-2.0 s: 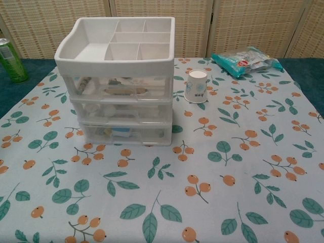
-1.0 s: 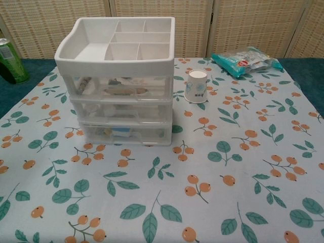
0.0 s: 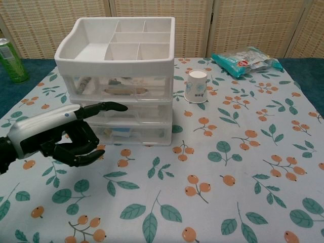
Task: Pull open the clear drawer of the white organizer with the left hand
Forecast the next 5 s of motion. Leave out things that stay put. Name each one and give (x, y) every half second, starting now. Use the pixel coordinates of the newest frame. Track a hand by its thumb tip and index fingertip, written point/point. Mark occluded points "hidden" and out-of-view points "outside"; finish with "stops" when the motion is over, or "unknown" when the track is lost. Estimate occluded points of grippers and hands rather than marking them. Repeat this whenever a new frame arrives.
five-fingered robot hand: (104, 151)/(127, 108) (108, 144)/(124, 101) (116, 139)/(130, 97) (125, 136)/(136, 95) (125, 132)/(138, 99) (119, 136)/(134, 104) (104, 141)/(124, 107) (77, 120)/(101, 85) (71, 108)/(96, 74) (88, 110)/(112, 80) (95, 111)/(118, 85)

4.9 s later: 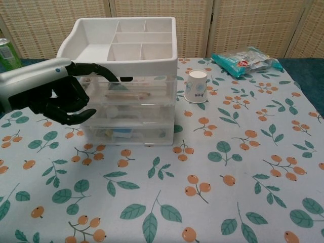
clear plastic drawer: (124, 76) (122, 80) (119, 85) (118, 90) (117, 97) (118, 98) (118, 98) (117, 99) (118, 100) (120, 102) (117, 106)
white organizer: (123, 80) (122, 80) (121, 82) (121, 82) (122, 84) (123, 85) (123, 85) (123, 85) (124, 85) (127, 85) (128, 86)
black bottle cap: (127, 77) (125, 80) (123, 84) (121, 89) (120, 94) (121, 95) (121, 95) (120, 96) (121, 97) (123, 99) (121, 103)
five-fingered robot hand: (95, 111)/(118, 84) (93, 112)/(116, 89) (88, 115)/(109, 96) (83, 124)/(105, 105) (80, 131)/(103, 113) (81, 133)/(104, 114) (82, 134)/(104, 116) (81, 135)/(103, 117) (83, 136)/(103, 120) (85, 137)/(104, 123) (79, 139)/(97, 127)

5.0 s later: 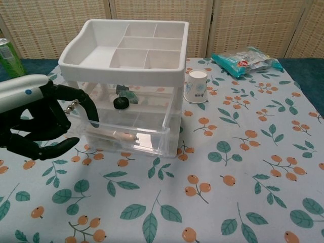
five-fingered robot hand: (79, 139)/(97, 127) (75, 140)/(93, 128) (83, 150)/(101, 136) (80, 148)/(111, 117) (66, 123)/(98, 93) (73, 108)/(116, 106) (85, 102)/(125, 104) (94, 100)/(133, 102) (97, 104)/(134, 103) (95, 102)/(129, 103) (93, 100)/(124, 103)

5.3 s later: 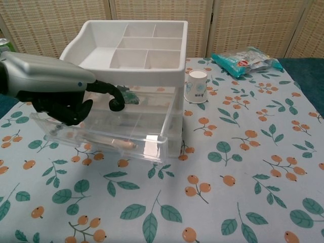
clear plastic drawer: (114, 112) (116, 113) (117, 111) (117, 112) (117, 112) (118, 110) (117, 108) (116, 107) (115, 106) stops
black bottle cap: (116, 105) (102, 121) (102, 121) (102, 121) (102, 122) (102, 120) (101, 119) (101, 118) (101, 116) (102, 114) (101, 109)
five-fingered robot hand: (92, 101)/(121, 104) (90, 103)/(110, 118) (89, 93)/(115, 103) (82, 116)/(105, 105) (83, 125)/(109, 108) (87, 125)/(113, 111) (88, 124)/(112, 112) (90, 124)/(114, 112) (93, 122)/(116, 113) (94, 120)/(112, 112) (95, 115)/(110, 107)

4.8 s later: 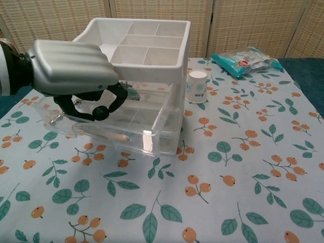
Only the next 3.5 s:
black bottle cap: (101, 113) (102, 103) (66, 61) (13, 83) (21, 122) (61, 157) (91, 161) (91, 161)
five-fingered robot hand: (94, 119)/(110, 111) (95, 109)/(111, 100) (61, 69)/(74, 56) (8, 90)/(20, 79) (16, 128)/(28, 117) (44, 148)/(67, 117) (14, 119)/(38, 95) outside

